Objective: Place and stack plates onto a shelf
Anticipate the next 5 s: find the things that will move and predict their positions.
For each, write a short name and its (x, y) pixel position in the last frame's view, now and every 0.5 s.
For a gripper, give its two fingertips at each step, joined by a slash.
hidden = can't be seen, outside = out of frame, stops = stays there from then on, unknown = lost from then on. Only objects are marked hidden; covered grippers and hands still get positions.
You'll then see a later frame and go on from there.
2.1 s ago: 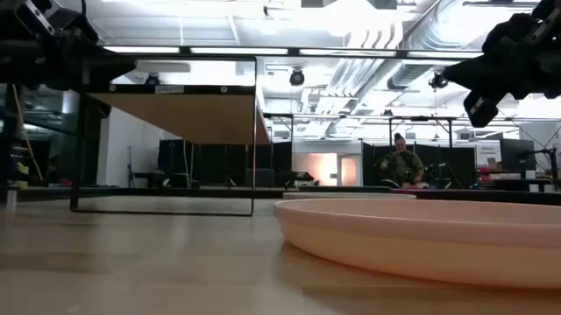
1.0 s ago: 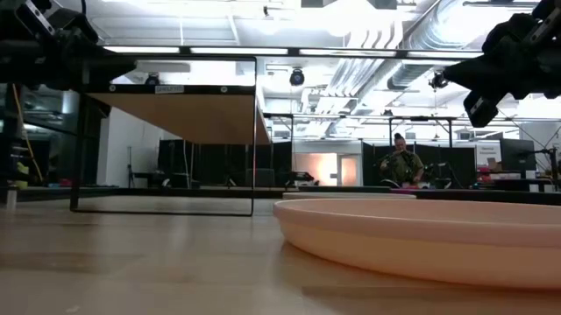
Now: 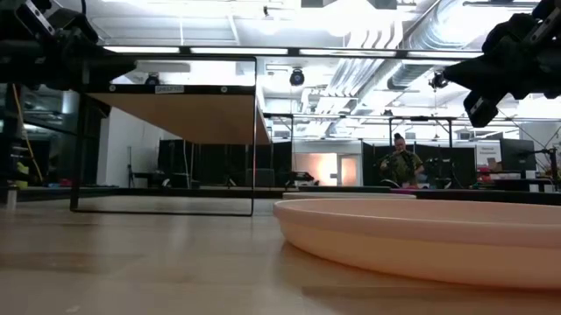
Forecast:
cream plate: (349, 202) (349, 202) (349, 202) (349, 202) (349, 202) (349, 202) (349, 202) (349, 202) (347, 183) (353, 100) (298, 7)
robot's right gripper: (446, 75)/(446, 75) (446, 74)/(446, 74) (439, 40)/(439, 41) outside (389, 119)/(403, 130) (374, 170)/(391, 178) (372, 187)/(386, 194) (376, 203)/(385, 207) (376, 179)/(376, 180) (415, 108)/(415, 108) (315, 22)/(315, 22)

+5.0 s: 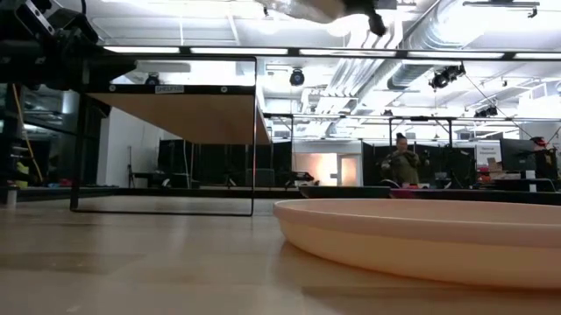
cream plate: (302, 2) (228, 85) (219, 113) (218, 117) (217, 119) hidden hidden hidden hidden hidden hidden
peach plate: (443, 240) (443, 240) (443, 240) (443, 240) (443, 240) (443, 240) (443, 240) (443, 240) (447, 239) (475, 239) (513, 240)
robot's right gripper: (321, 21)/(321, 21) (263, 88)/(263, 88) (265, 117)/(265, 117) (263, 116)/(267, 118) (277, 98)/(286, 103) (355, 68)/(360, 74) (415, 41)/(418, 60) (461, 134)/(461, 147) (477, 218)/(478, 222) (498, 208)/(498, 208) (435, 66)/(435, 66)

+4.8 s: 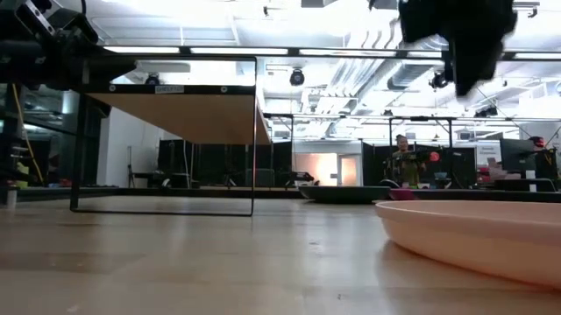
peach plate: (513, 240) (513, 240) (513, 240) (513, 240) (499, 230) (425, 99) (317, 6) (225, 49) (218, 96) (218, 104) (214, 110)
robot's right gripper: (461, 95)/(461, 95) (451, 89)/(451, 89) (502, 170)/(501, 184) (483, 232)/(479, 233) (494, 221)/(494, 221) (455, 86)/(455, 86) (305, 11)/(305, 11) (260, 71)/(260, 71) (263, 105)/(263, 105) (266, 107)/(266, 107) (260, 102)/(269, 109)

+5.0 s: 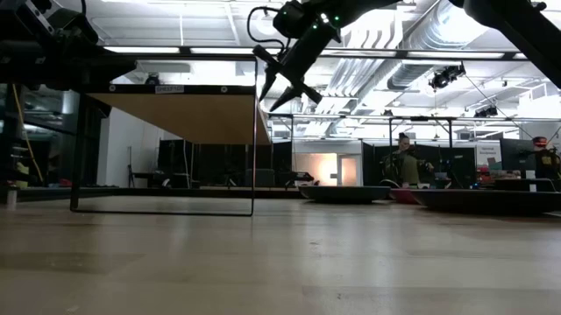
robot's left gripper: (134, 63)/(134, 63) (134, 63)/(134, 63) (134, 63)/(134, 63) (135, 64)/(135, 64) (136, 58)/(136, 58) (136, 20)/(136, 20) outside outside outside outside outside
robot's right gripper: (260, 102)/(269, 109) (320, 78)/(328, 83) (372, 33)/(377, 50) (400, 38)/(404, 57) (396, 30)/(399, 51) (397, 29)/(400, 50) (392, 20)/(394, 42) (390, 21)/(395, 43) (382, 8)/(385, 31) outside/(375, 19) (351, 61)/(362, 78)

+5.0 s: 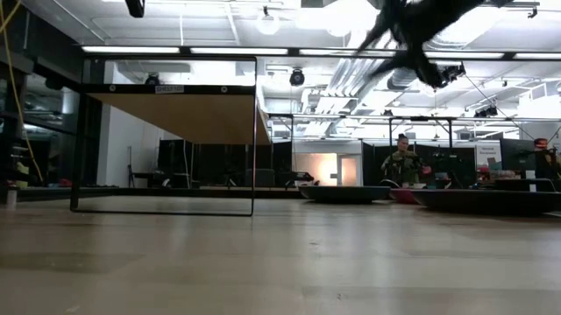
dark green plate: (345, 194) (345, 194) (345, 194) (345, 194) (345, 192) (340, 163) (344, 66) (262, 61) (209, 73) (195, 64) (197, 72)
robot's right gripper: (351, 61)/(362, 78) (372, 157)/(387, 161) (382, 177)/(399, 179) (379, 188)/(396, 192) (374, 201)/(384, 204) (373, 157)/(373, 157) (381, 76)/(381, 76) (310, 76)/(310, 76) (263, 81)/(263, 81) (252, 82)/(252, 82) (250, 81)/(255, 85)

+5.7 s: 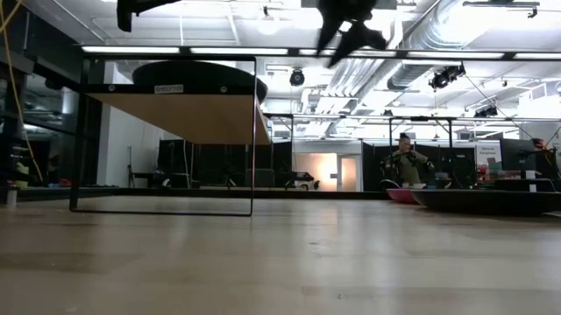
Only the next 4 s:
black plate: (489, 201) (489, 201) (489, 201) (489, 201) (489, 201) (489, 201) (492, 201) (456, 172) (336, 67)
robot's right gripper: (315, 59)/(325, 67) (400, 97)/(410, 98) (526, 156)/(543, 156) (519, 171)/(543, 170) (474, 166)/(486, 170) (489, 184)/(492, 187) (503, 214)/(506, 211) (468, 175)/(468, 175) (318, 27)/(318, 27)

